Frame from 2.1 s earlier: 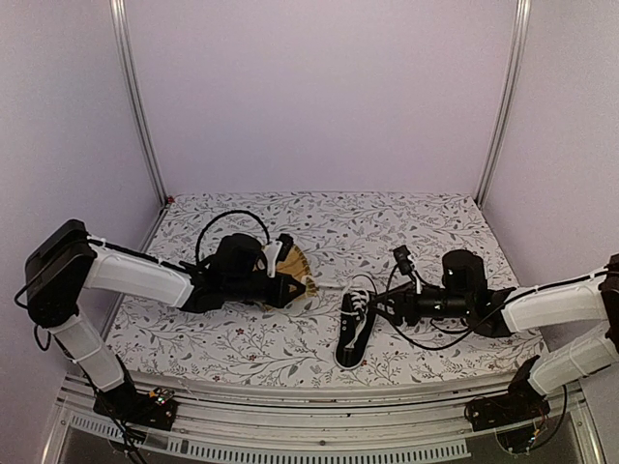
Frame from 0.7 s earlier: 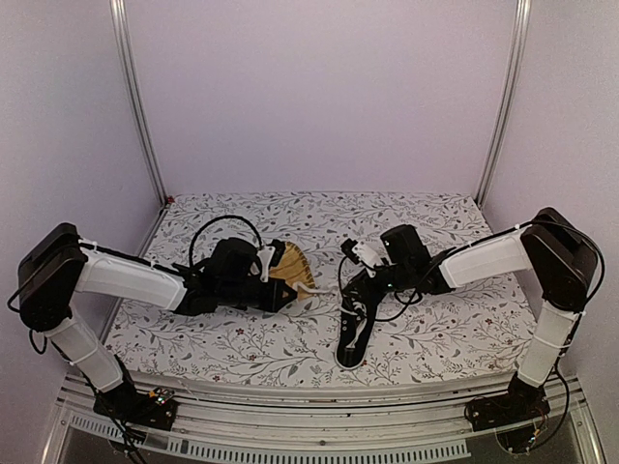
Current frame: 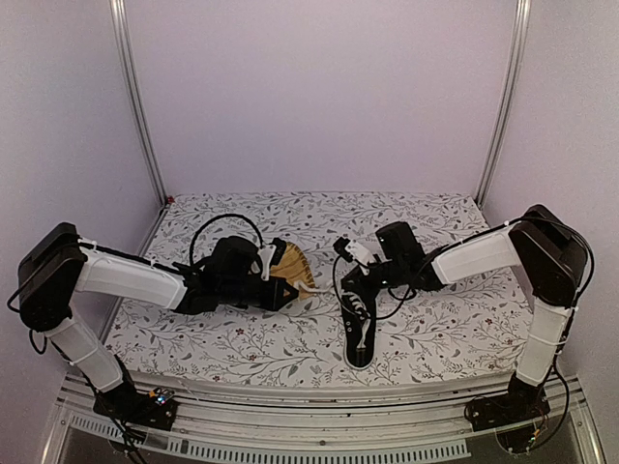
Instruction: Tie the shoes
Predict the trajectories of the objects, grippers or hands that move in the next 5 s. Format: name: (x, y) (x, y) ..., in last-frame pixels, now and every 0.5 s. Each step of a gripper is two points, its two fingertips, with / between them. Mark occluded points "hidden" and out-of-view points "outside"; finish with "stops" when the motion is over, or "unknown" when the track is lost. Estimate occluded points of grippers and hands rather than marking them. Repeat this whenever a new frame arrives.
robot's left gripper: (297, 295)/(297, 295) (293, 296)/(294, 296) (280, 305)/(280, 305) (304, 273)/(304, 273) (330, 258)/(330, 258) (338, 257)/(338, 258) (341, 257)/(341, 257) (341, 258)/(342, 258) (329, 289)/(341, 297) (341, 316)/(349, 323) (345, 315)/(346, 315)
robot's right gripper: (340, 285)/(340, 284) (377, 263)/(378, 263) (413, 270)/(413, 270) (384, 281)/(384, 281) (329, 316)/(334, 315) (354, 262)/(367, 256) (345, 253)/(354, 245) (342, 252)/(342, 252) (362, 248)/(362, 248) (367, 247)/(368, 246) (376, 247)/(376, 247)

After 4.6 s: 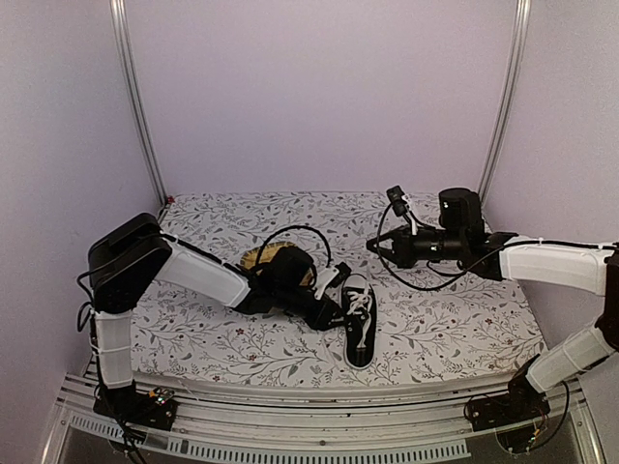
robot's left gripper: (342, 316)/(349, 322) (345, 315)/(345, 315) (334, 317)/(335, 318) (320, 322)/(321, 322) (315, 325)/(316, 325) (336, 306)/(346, 315) (348, 322)/(355, 330) (351, 323)/(352, 323) (363, 300)/(364, 301) (341, 314)/(349, 321) (343, 324)/(351, 333)
robot's right gripper: (368, 245)/(368, 245) (386, 243)/(386, 243) (484, 267)/(485, 267) (485, 293)/(485, 293) (483, 294)/(484, 294) (480, 290)/(480, 291) (479, 289)/(479, 290) (474, 287)/(474, 288) (415, 260)/(416, 261) (366, 247)/(366, 248) (366, 251)/(367, 251)

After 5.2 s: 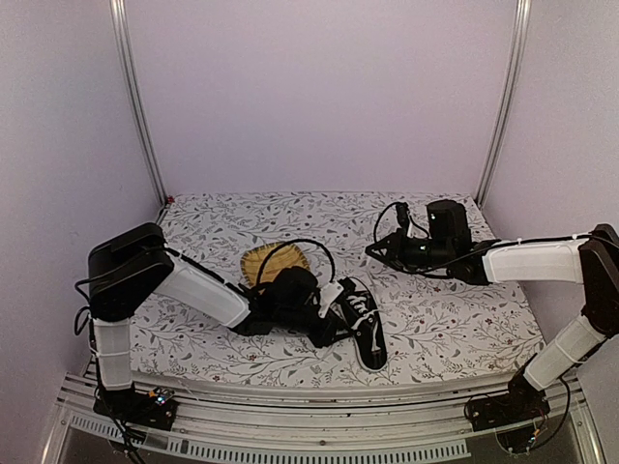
robot's left gripper: (346, 327)/(352, 333) (350, 330)/(350, 331) (350, 316)/(350, 316) (345, 317)/(346, 318) (352, 310)/(353, 310) (357, 306)/(357, 306) (354, 305)/(355, 305) (355, 303)/(356, 303) (357, 300)/(357, 300) (336, 303)/(345, 305) (323, 312)/(334, 315)
robot's right gripper: (366, 251)/(367, 251) (366, 251)/(367, 251) (356, 253)/(356, 253) (333, 255)/(334, 256) (349, 266)/(363, 273) (357, 297)/(372, 285) (343, 321)/(358, 305) (349, 312)/(359, 305) (351, 308)/(352, 307) (357, 307)/(358, 306) (357, 307)/(358, 306)

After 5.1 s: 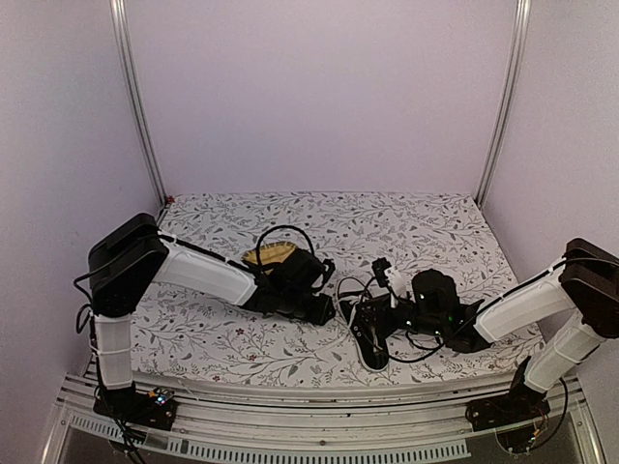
black sneaker with white laces: (364, 325) (361, 326) (352, 328) (352, 328) (352, 328) (352, 328) (349, 330) stops
robot's left gripper: (324, 312)/(333, 315) (320, 314)/(321, 314) (320, 308)/(321, 308) (339, 323)/(340, 323) (372, 330)/(373, 329) (328, 332)/(329, 332) (350, 341)/(351, 341) (380, 338)/(380, 337) (395, 332)/(395, 332) (381, 336)/(381, 336) (364, 341)/(367, 342)
robot's right gripper: (356, 307)/(357, 307) (343, 299)/(344, 299) (336, 299)/(336, 299) (337, 299)/(338, 299) (337, 300)/(338, 300) (337, 303)/(337, 303) (335, 302)/(336, 302) (338, 299)/(339, 298) stops

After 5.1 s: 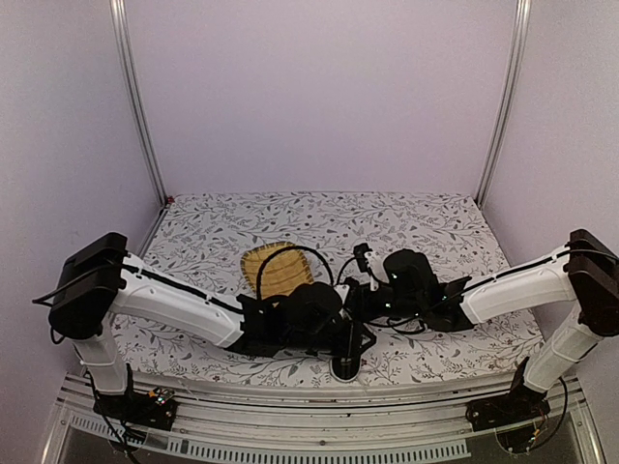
robot's left gripper: (361, 337)/(374, 339) (329, 339)/(343, 348) (325, 352)/(334, 358) (329, 360)/(333, 363) (317, 357)/(318, 357) (294, 352)/(306, 357) (304, 308)/(323, 314) (328, 301)/(343, 303) (342, 305)/(343, 305) stops
robot's right gripper: (340, 298)/(340, 298) (340, 296)/(341, 296) (341, 296)/(341, 296) (341, 296)/(341, 296) (336, 298)/(336, 298) (330, 308)/(331, 308) (333, 318)/(334, 318) (333, 320)/(333, 319) (332, 321)/(333, 320) (344, 325)/(356, 315) (353, 348)/(361, 344)

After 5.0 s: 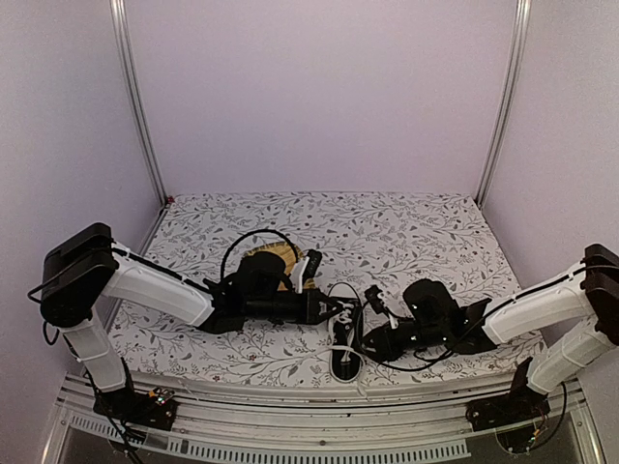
robot's left gripper: (340, 308)/(340, 308) (340, 308)/(340, 308) (340, 308)/(340, 308) (339, 308)/(340, 308) (341, 307)/(341, 307) (344, 325)/(344, 325) (331, 312)/(341, 315) (335, 325)/(340, 325) (338, 327)/(339, 327) (336, 320)/(336, 320) (338, 318)/(338, 318)
robot's right gripper: (354, 348)/(363, 344) (345, 353)/(352, 348) (351, 352)/(353, 351) (355, 330)/(356, 330) (352, 302)/(353, 302) (344, 321)/(344, 321) (350, 332)/(351, 331) (350, 331)/(350, 331) (349, 330)/(349, 330) (346, 326)/(347, 326) (344, 325)/(344, 324)

